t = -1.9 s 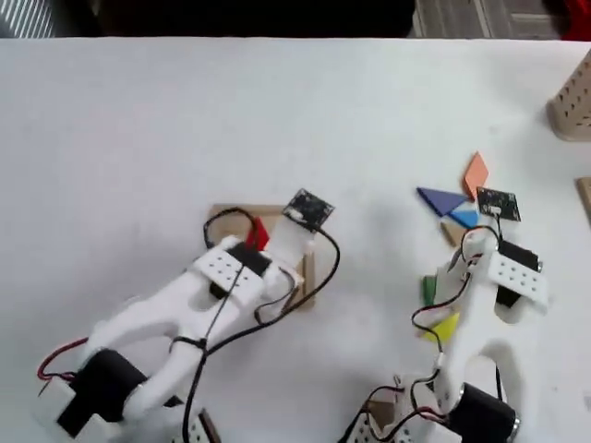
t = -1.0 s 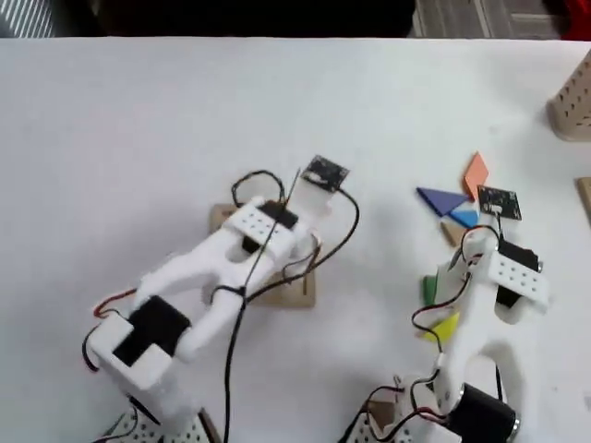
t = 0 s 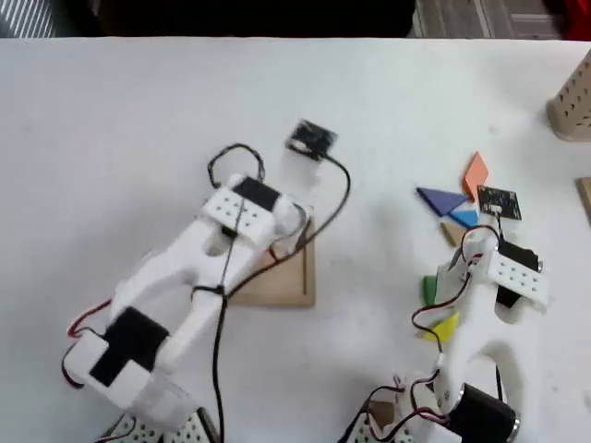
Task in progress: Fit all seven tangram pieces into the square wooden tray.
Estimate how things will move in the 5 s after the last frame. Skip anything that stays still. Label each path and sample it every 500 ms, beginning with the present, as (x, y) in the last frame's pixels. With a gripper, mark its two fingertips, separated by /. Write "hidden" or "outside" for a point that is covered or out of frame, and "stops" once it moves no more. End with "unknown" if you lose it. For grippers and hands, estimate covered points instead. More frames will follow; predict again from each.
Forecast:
yellow triangle: (462, 333) (462, 333) (462, 333) (462, 333) (462, 333) (461, 333) (459, 334) (456, 328) (447, 312) (441, 303) (442, 300)
green square: (440, 292) (440, 292) (440, 292) (440, 292) (440, 292) (440, 292) (440, 292) (440, 289) (438, 274) (437, 265) (437, 263)
left gripper: (259, 231)/(269, 236) (256, 244)/(266, 250) (261, 241)/(271, 247) (246, 234)/(257, 239) (215, 238)/(228, 242) (196, 258)/(209, 262) stops
right gripper: (443, 289)/(454, 293) (443, 289)/(454, 293) (443, 289)/(454, 293) (443, 289)/(454, 293) (445, 293)/(457, 297) (454, 317)/(470, 320) (455, 337)/(472, 345) (453, 339)/(471, 348) (457, 328)/(473, 334) (450, 316)/(467, 321) (434, 305)/(461, 312)

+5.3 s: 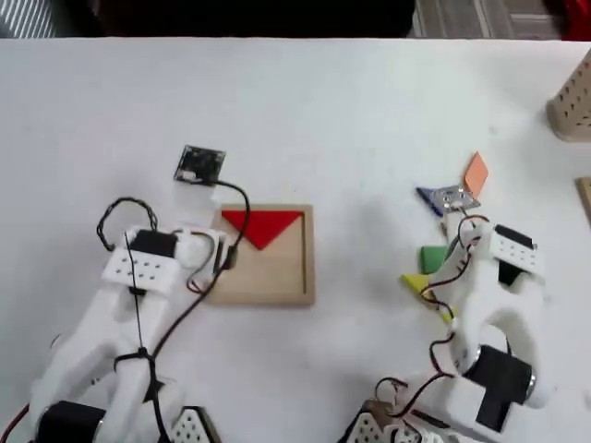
yellow triangle: (443, 296) (442, 296) (443, 296) (423, 284) (326, 257) (281, 251) (273, 256) stops
left gripper: (198, 259)/(211, 263) (198, 259)/(211, 263) (197, 259)/(210, 263) (189, 257)/(202, 260) (154, 248)/(169, 248) (140, 245)/(155, 244) (144, 245)/(159, 244) (162, 247)/(177, 247) (220, 256)/(233, 260) (279, 258)/(291, 266) (277, 266)/(289, 273)
right gripper: (433, 301)/(466, 309) (428, 306)/(463, 305) (424, 309)/(457, 299) (407, 300)/(430, 286) (314, 270)/(334, 255) (269, 262)/(289, 246) (297, 258)/(324, 244) (374, 252)/(411, 243) (400, 295)/(420, 295) stops

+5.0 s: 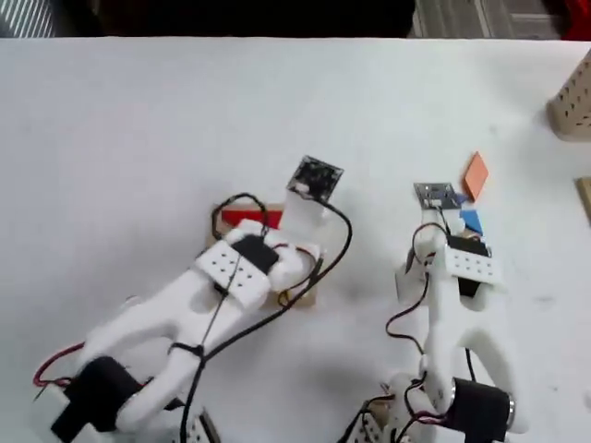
red triangle: (262, 224) (262, 224) (262, 224) (262, 224) (262, 224) (262, 224) (262, 224) (271, 229) (284, 237) (318, 241) (325, 247)
yellow triangle: (272, 259) (252, 269) (244, 269) (244, 269) (244, 269) (249, 265) (255, 263) (265, 271) (277, 282) (288, 271) (291, 270)
square wooden tray: (260, 255) (260, 255) (260, 255) (260, 255) (260, 255) (260, 255) (260, 255) (267, 260) (277, 268) (296, 264) (301, 264)
left gripper: (277, 266)/(289, 273) (246, 264)/(259, 269) (222, 264)/(235, 269) (205, 262)/(219, 266) (219, 268)/(266, 283) (227, 262)/(274, 280) (235, 259)/(284, 280) (247, 265)/(292, 291) (264, 275)/(297, 309) (276, 270)/(282, 285) (278, 266)/(285, 280)

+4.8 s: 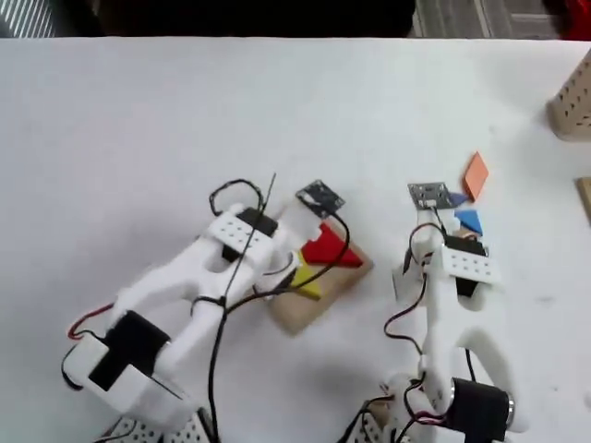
yellow triangle: (289, 272) (293, 268) (292, 276) (289, 281) (285, 281) (284, 281) (287, 282) (288, 282) (293, 283) stops
left gripper: (277, 269)/(284, 282) (280, 261)/(288, 276) (274, 271)/(285, 290) (276, 283)/(287, 302) (289, 297)/(297, 309) (292, 302)/(300, 311) (300, 296)/(308, 305) (307, 288)/(315, 298) (291, 286)/(299, 295) (275, 275)/(285, 285) (269, 264)/(278, 275)

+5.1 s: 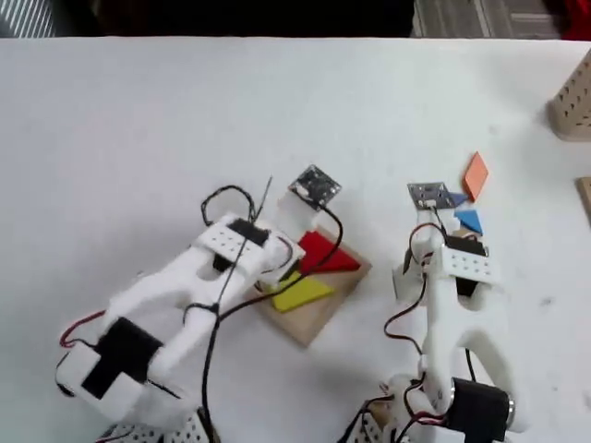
yellow triangle: (295, 288) (302, 304) (302, 305) (302, 304) (303, 302) (303, 301) (304, 300) (304, 299) (304, 298) stops
left gripper: (268, 262)/(277, 273) (266, 268)/(276, 281) (264, 269)/(276, 289) (274, 267)/(286, 288) (284, 256)/(297, 275) (280, 260)/(294, 285) (276, 264)/(290, 296) (273, 265)/(290, 318) (278, 266)/(298, 322) (282, 267)/(305, 327) (284, 267)/(308, 329)
right gripper: (400, 296)/(419, 296) (400, 296)/(419, 296) (400, 296)/(419, 296) (400, 296)/(419, 296) (400, 296)/(419, 296) (400, 296)/(419, 296) (400, 296)/(419, 296) (401, 296)/(420, 296) (415, 295)/(432, 296) (428, 293)/(444, 296) (437, 293)/(452, 295)

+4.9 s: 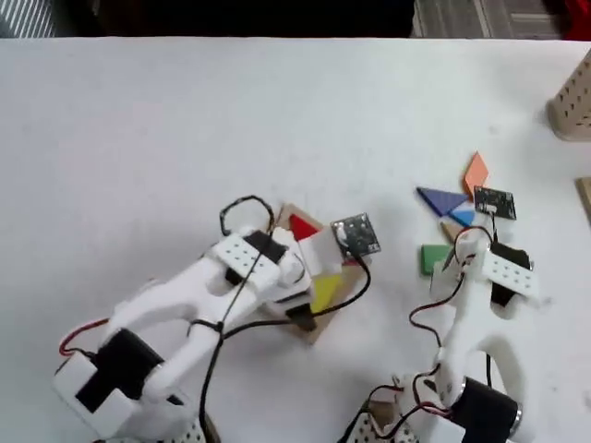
yellow triangle: (304, 294) (302, 288) (303, 285) (302, 276) (311, 271) (311, 270) (312, 270) (325, 252) (332, 248) (336, 249) (338, 248)
left gripper: (284, 267)/(309, 330) (284, 267)/(304, 327) (287, 264)/(303, 317) (286, 257)/(297, 293) (282, 253)/(291, 282) (279, 251)/(293, 296) (285, 252)/(307, 309) (292, 250)/(304, 282) (287, 248)/(295, 273) (279, 245)/(287, 271) (266, 242)/(274, 269)

